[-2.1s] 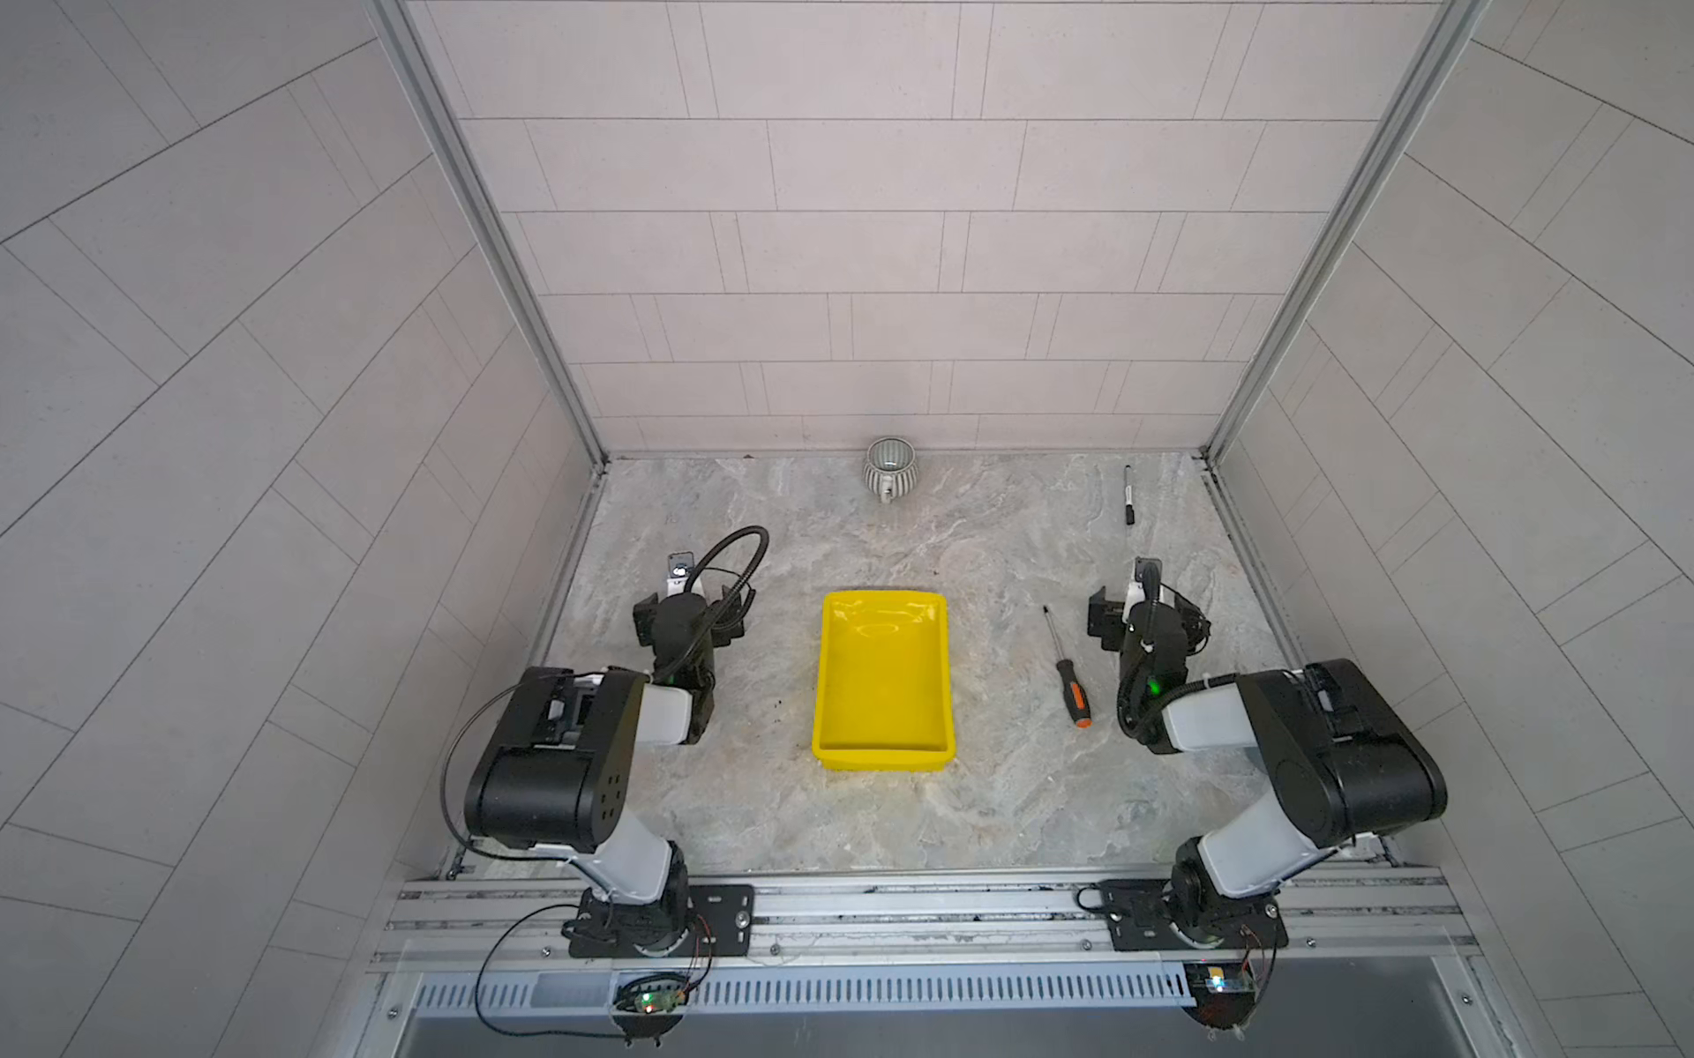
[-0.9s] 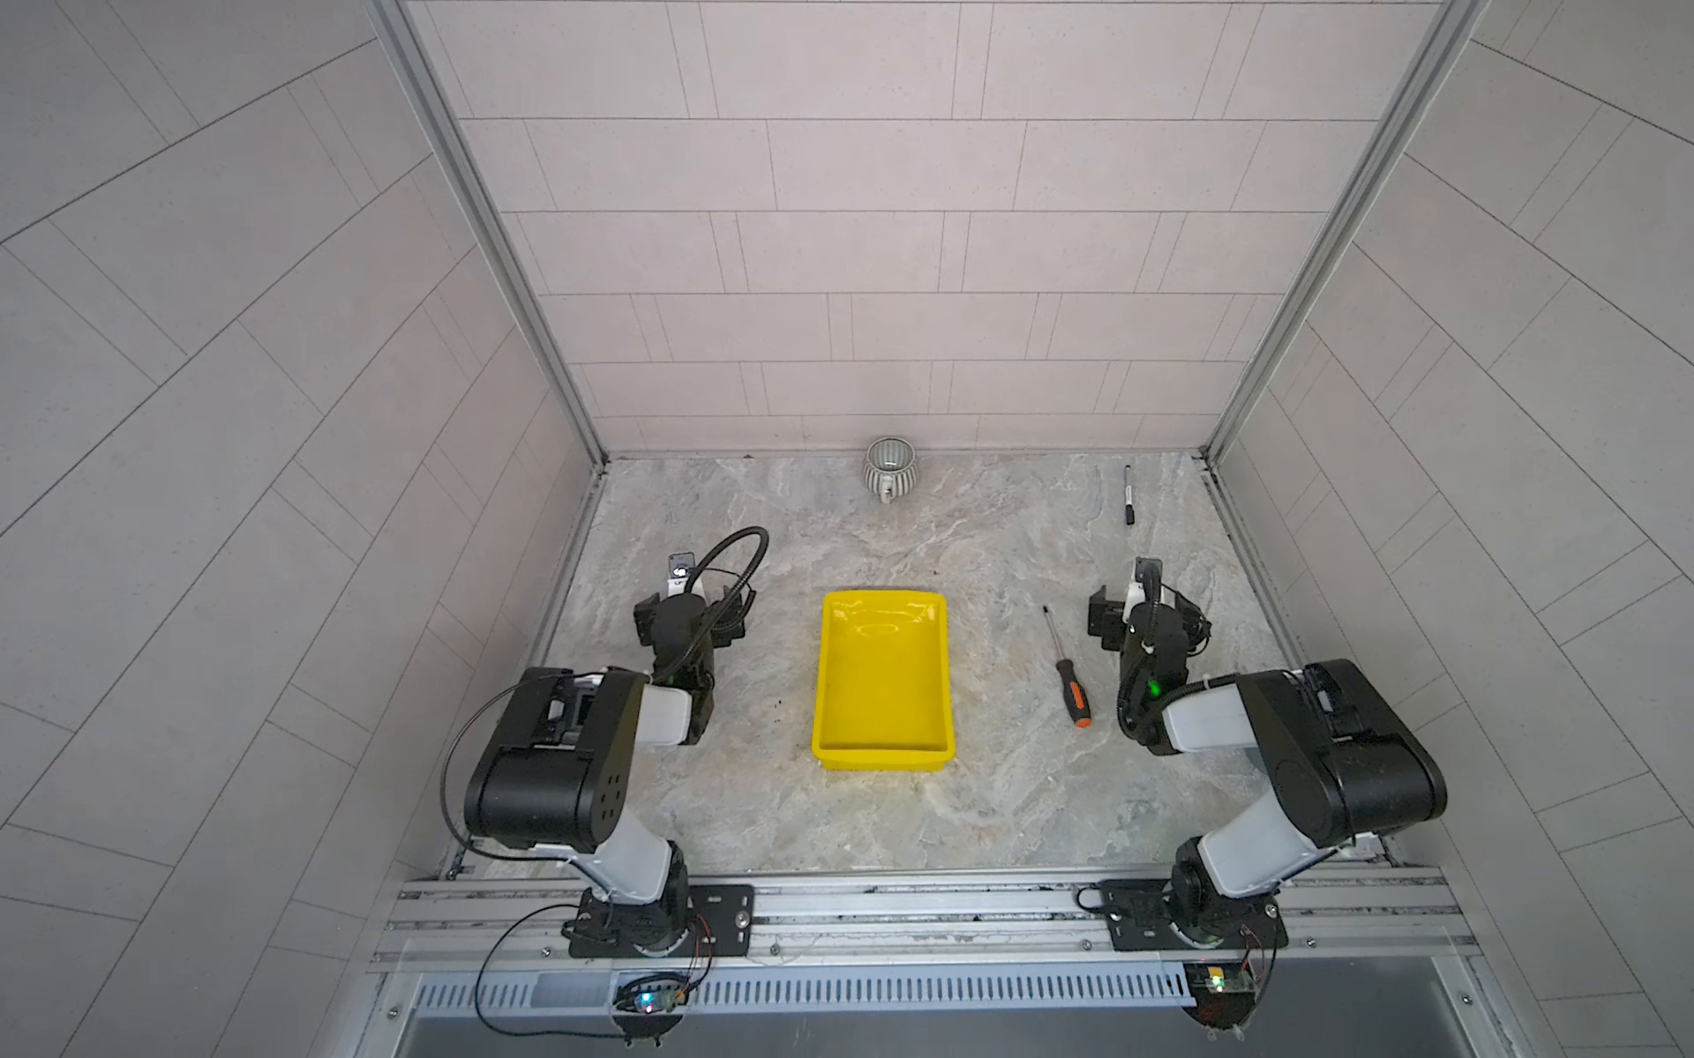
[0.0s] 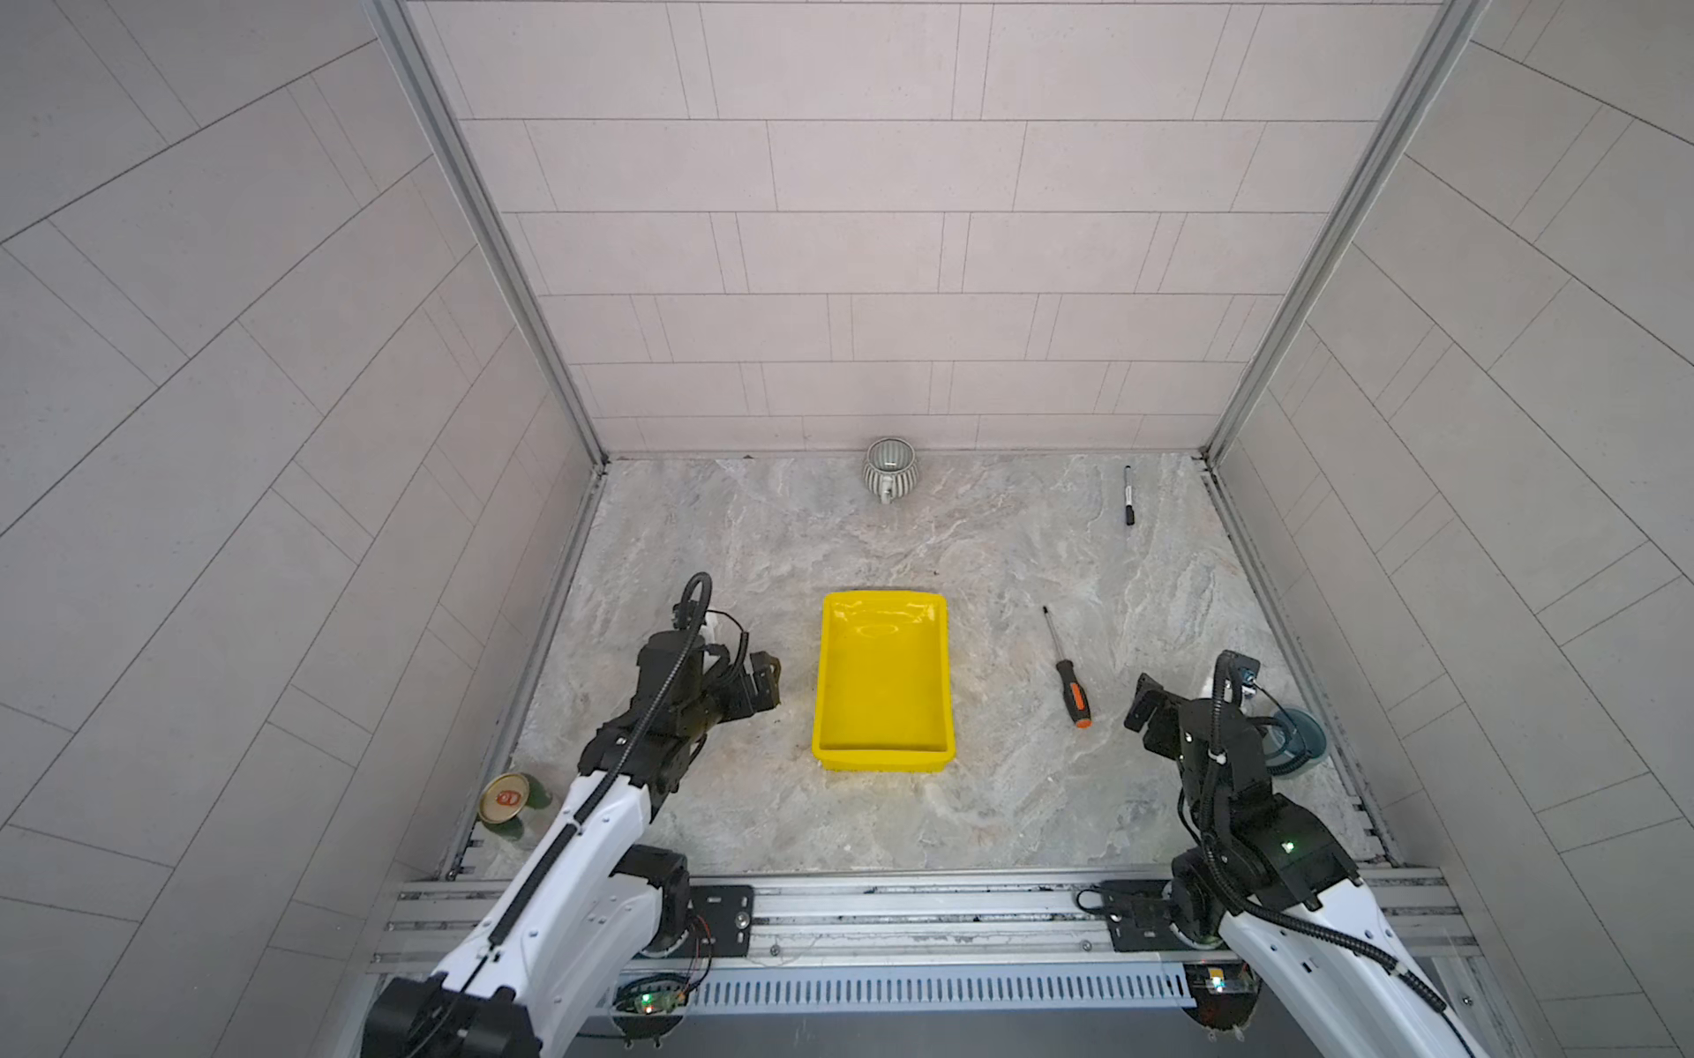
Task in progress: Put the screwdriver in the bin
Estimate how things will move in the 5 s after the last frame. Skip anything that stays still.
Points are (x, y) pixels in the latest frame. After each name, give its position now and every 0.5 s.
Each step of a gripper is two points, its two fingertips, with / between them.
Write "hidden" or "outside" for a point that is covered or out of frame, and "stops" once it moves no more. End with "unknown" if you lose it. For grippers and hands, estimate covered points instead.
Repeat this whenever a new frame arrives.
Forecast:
black and orange screwdriver: (1067, 672) (1067, 672) (1067, 672) (1067, 672) (1067, 672) (1067, 672) (1052, 661) (965, 641) (882, 657) (854, 670) (846, 682)
left gripper: (696, 661)/(770, 661) (648, 685)/(720, 672) (644, 691)/(712, 680) (646, 693)/(715, 682) (646, 693)/(715, 682) (646, 693)/(715, 682) (691, 677)/(763, 674) stops
right gripper: (1141, 677)/(1215, 693) (1104, 669)/(1173, 680) (1063, 665)/(1119, 669) (1059, 672)/(1112, 669) (1051, 677)/(1098, 672) (1059, 682)/(1083, 677) (1044, 675)/(1068, 671) (956, 662)/(979, 664) (872, 682)/(894, 685) (849, 685)/(879, 689) (847, 681)/(889, 688)

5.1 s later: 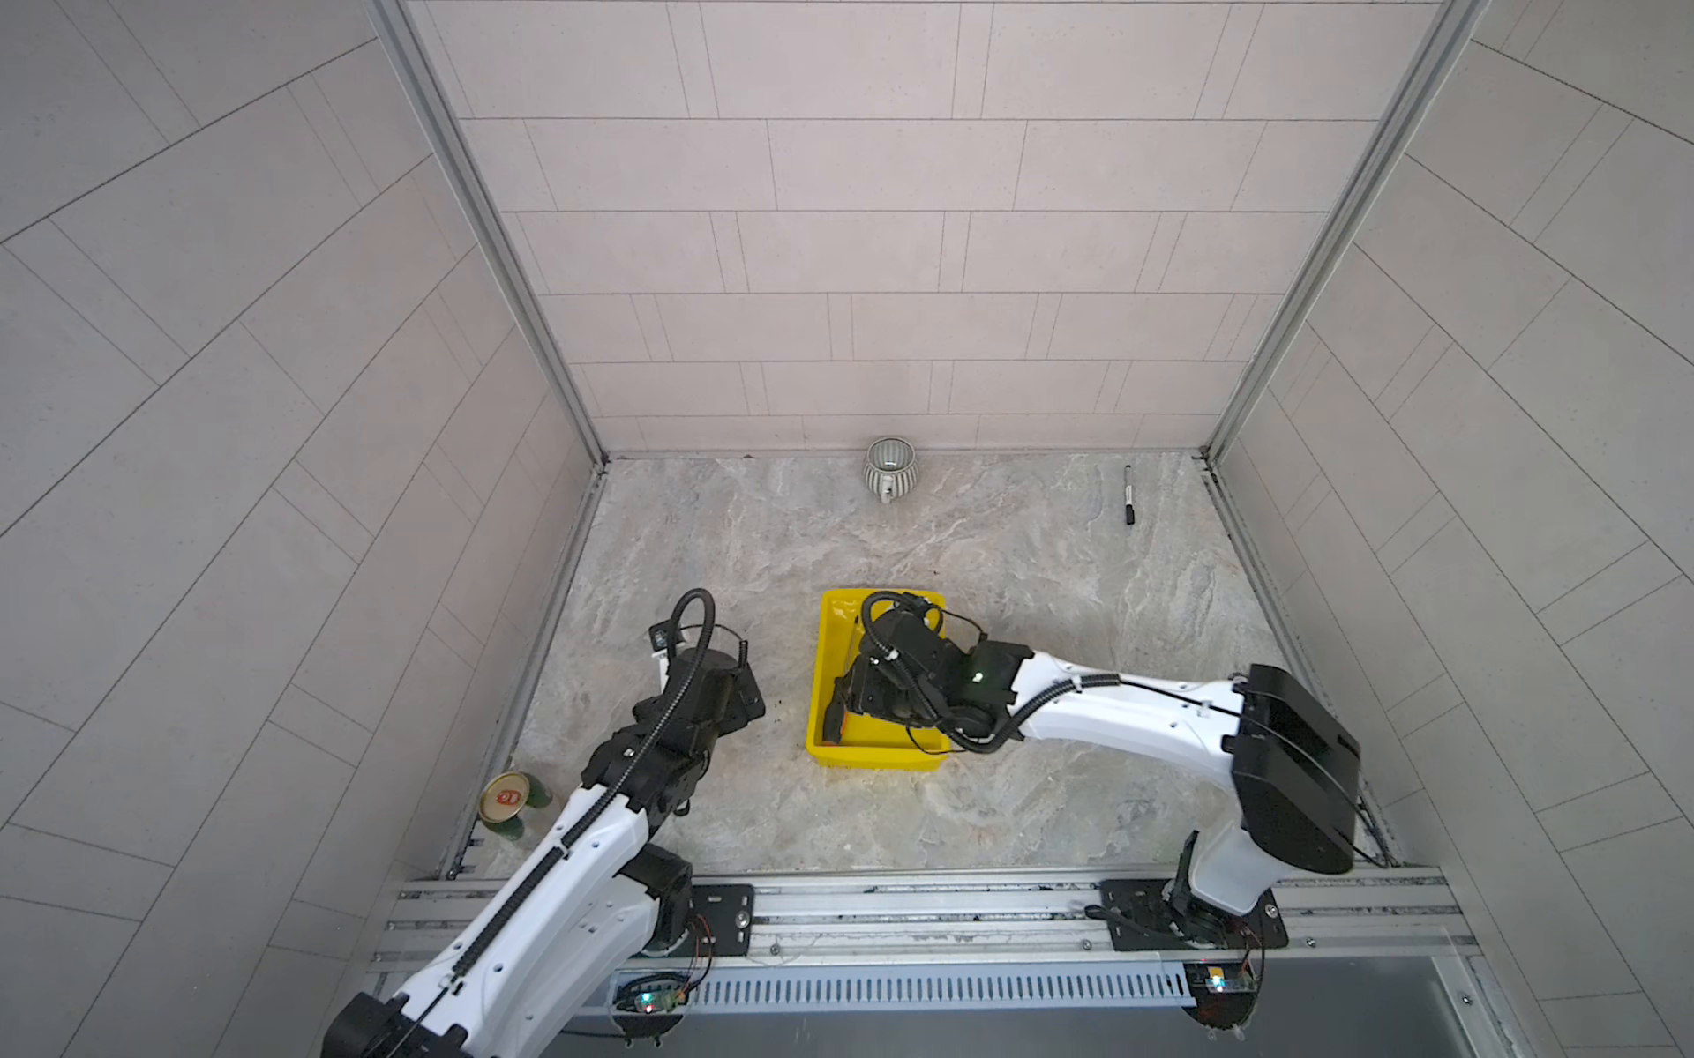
left gripper: (680, 674)/(752, 669) (682, 674)/(753, 671) (683, 674)/(754, 672) (683, 674)/(756, 672) (683, 674)/(757, 672) (684, 672)/(760, 669) (677, 645)/(768, 636) (664, 612)/(769, 601) (659, 611)/(756, 608) (649, 602)/(749, 590) (654, 604)/(749, 595)
right gripper: (847, 680)/(892, 688) (984, 659)/(1065, 668) (1083, 609)/(1176, 618) (1100, 583)/(1191, 590) stops

